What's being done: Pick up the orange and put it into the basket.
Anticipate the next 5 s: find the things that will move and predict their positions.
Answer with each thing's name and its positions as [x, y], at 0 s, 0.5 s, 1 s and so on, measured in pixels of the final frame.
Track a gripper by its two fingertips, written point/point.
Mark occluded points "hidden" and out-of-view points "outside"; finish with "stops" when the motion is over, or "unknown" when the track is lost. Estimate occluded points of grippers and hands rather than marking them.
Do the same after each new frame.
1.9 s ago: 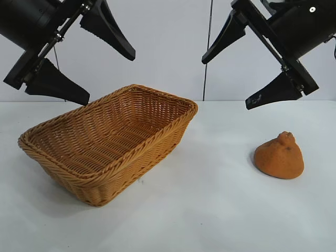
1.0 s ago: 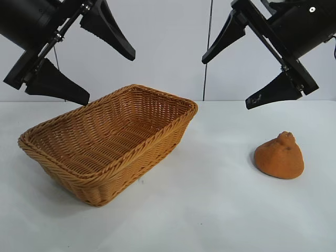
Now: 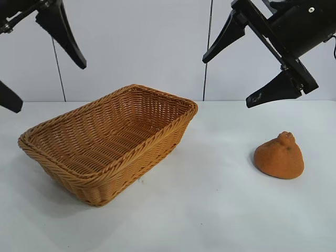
wicker basket: [108, 144] [108, 144] [108, 144] [108, 144] [112, 138] [122, 125] [134, 114] [147, 123] [149, 140] [151, 152] [151, 153]
robot's left gripper: [33, 105]/[75, 79] outside/[40, 114] [21, 156]/[61, 129] [40, 197]/[74, 172] [56, 187]/[62, 182] [73, 154]/[77, 151] [64, 132]/[68, 130] [77, 124]/[81, 122] [79, 142]/[83, 141] [79, 160]/[86, 157] [73, 148]/[103, 138]

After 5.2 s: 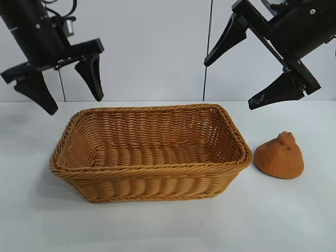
robot's left gripper: [64, 114]/[94, 106] outside/[24, 92] outside/[5, 83] outside outside stops
robot's right gripper: [214, 79]/[242, 104] [214, 79]/[242, 105] [214, 79]/[242, 105] [214, 79]/[242, 105] [214, 79]/[242, 105] [214, 80]/[242, 106] [226, 89]/[258, 111] [283, 107]/[323, 113] [286, 126]/[323, 135] [269, 148]/[302, 158] [273, 151]/[301, 159]

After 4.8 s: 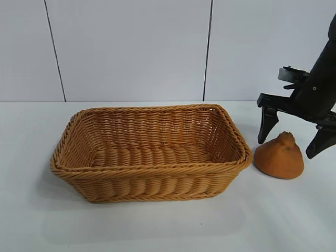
orange with knobby top: [279, 156] [281, 155] [288, 144] [297, 91] [220, 82] [176, 119] [160, 145] [160, 154] stops
robot's right gripper: [270, 150]/[301, 159] [282, 154]/[292, 156] [290, 144]/[291, 144] [301, 86]/[302, 87] [226, 77]/[227, 78] [165, 106]/[166, 106] [163, 147]/[165, 147] [151, 134]/[182, 137] [180, 89]/[213, 85] [229, 81]/[262, 78] [317, 75]/outside

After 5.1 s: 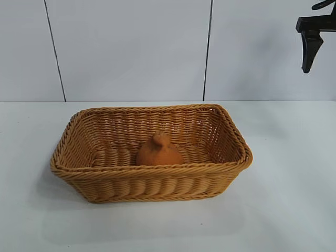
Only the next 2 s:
robot's right gripper: [317, 76]/outside outside outside stops

